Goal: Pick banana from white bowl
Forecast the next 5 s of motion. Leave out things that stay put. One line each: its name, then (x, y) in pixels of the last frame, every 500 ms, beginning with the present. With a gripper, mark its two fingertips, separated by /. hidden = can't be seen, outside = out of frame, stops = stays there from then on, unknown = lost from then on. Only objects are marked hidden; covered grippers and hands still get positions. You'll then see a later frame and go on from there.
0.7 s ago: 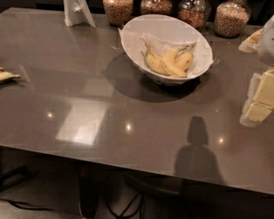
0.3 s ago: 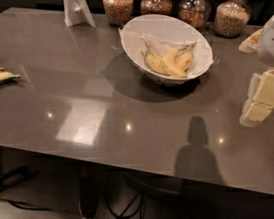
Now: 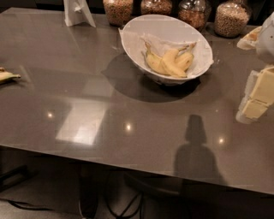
robot gripper: (242, 120)/(238, 46) (220, 105)/(231, 37) (197, 85)/(215, 33) (182, 70)/(202, 33) (181, 70)/(202, 33) (169, 67)/(191, 34) (155, 62)/(182, 40) (149, 58)/(177, 48) (152, 61)/(177, 53) (156, 65)/(179, 57) (158, 70)/(182, 60)

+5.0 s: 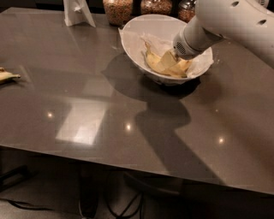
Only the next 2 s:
yellow banana: (173, 63) (173, 63) (173, 61) (174, 58) (175, 55)
robot gripper: (158, 70)/(182, 60) (160, 72)/(181, 61) (162, 71)/(180, 61) (164, 68)/(180, 59) (166, 66)/(179, 58)

